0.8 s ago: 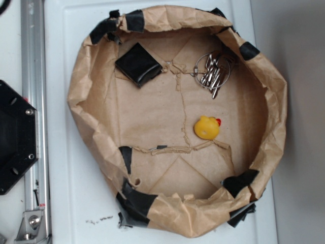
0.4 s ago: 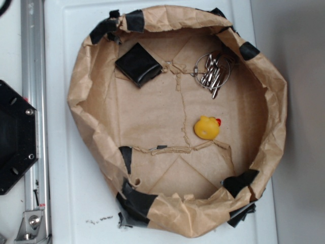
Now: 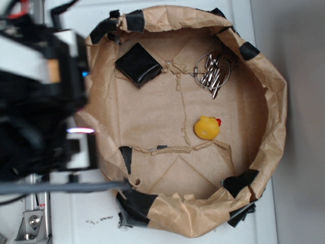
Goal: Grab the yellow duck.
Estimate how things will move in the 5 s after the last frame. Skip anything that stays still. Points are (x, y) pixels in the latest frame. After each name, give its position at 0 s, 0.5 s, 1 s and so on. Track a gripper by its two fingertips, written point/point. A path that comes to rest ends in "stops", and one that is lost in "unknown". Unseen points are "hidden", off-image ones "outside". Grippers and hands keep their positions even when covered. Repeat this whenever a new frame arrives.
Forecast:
robot's right gripper: (81, 57)/(92, 130) (177, 53)/(181, 110) (220, 87)/(213, 132) (223, 101)/(217, 128) (231, 99)/(227, 125) (225, 87)/(221, 130) (221, 79)/(215, 131) (184, 46)/(187, 99) (160, 17)/(174, 69) (178, 20)/(186, 71) (189, 31)/(192, 78)

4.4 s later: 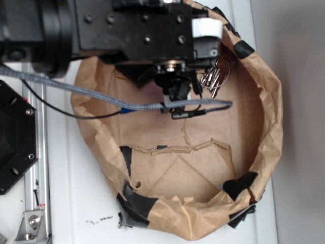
robot's right gripper: (170, 18)/(180, 69) (188, 33)/(192, 80) (194, 34)/(196, 81) (202, 66)/(199, 117) (196, 58)/(194, 107) (184, 24)/(185, 74) (189, 20)/(188, 69) (196, 28)/(194, 72) (196, 31)/(195, 62) (195, 34)/(195, 66) (208, 63)/(204, 100)

